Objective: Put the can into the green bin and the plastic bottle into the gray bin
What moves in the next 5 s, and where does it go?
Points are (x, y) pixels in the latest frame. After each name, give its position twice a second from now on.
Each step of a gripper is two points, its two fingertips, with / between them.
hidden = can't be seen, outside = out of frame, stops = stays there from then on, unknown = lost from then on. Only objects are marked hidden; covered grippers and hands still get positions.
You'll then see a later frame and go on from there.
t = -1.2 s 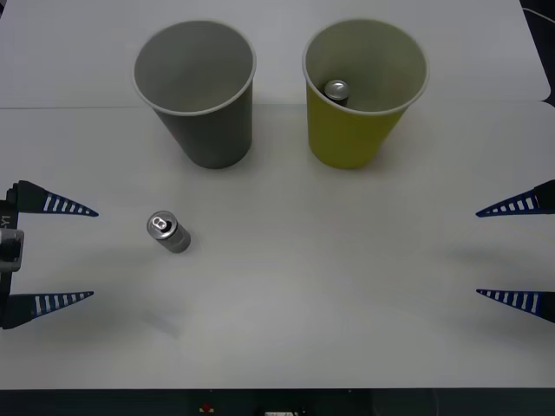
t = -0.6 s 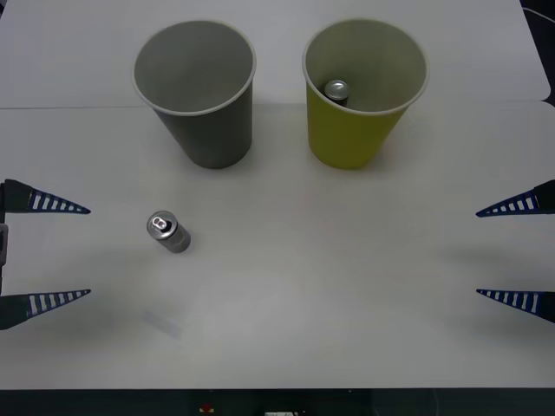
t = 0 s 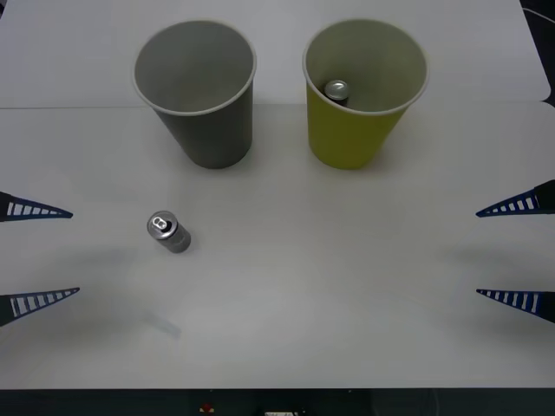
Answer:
silver drink can: (169, 231) (169, 231) (169, 231) (169, 231) (169, 231) (169, 231) (169, 231) (169, 236) (163, 233) (157, 228) (174, 214)
robot's left gripper: (74, 290)/(68, 221) (78, 281)/(68, 220) (97, 276)/(83, 222) (124, 263)/(106, 216) (155, 260)/(135, 217) (184, 253)/(163, 213) (193, 245)/(178, 218) (187, 235)/(186, 232) (179, 236)/(178, 232) (175, 233)/(174, 230) (192, 222)/(192, 218)

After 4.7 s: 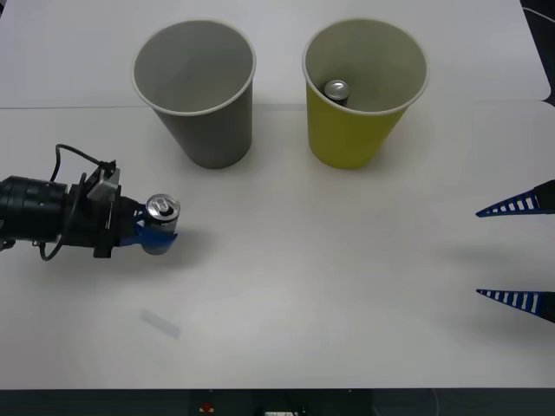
silver drink can: (160, 224) (182, 208) (205, 188) (254, 132) (303, 77) (344, 42) (369, 46) (375, 88) (364, 102) (353, 105) (349, 104)
robot's left gripper: (177, 230)/(177, 227) (199, 216)/(198, 212) (222, 195)/(221, 192) (265, 151)/(263, 148) (311, 84)/(308, 81) (367, 33)/(363, 31) (375, 35)/(371, 32) (395, 49)/(362, 26) (383, 57)/(339, 20) (332, 96)/(298, 50) (258, 164)/(237, 106)

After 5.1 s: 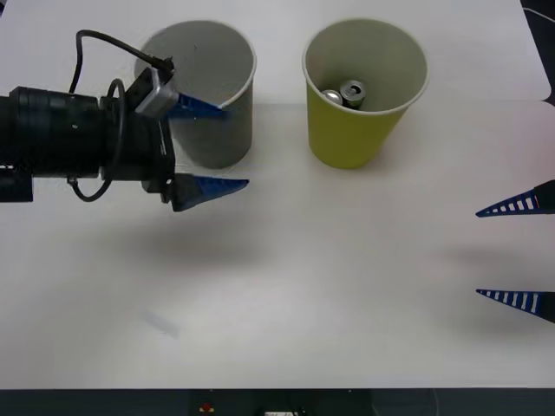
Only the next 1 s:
robot's left gripper: (242, 179)/(224, 119) (179, 231)/(175, 164) (116, 268)/(126, 198)

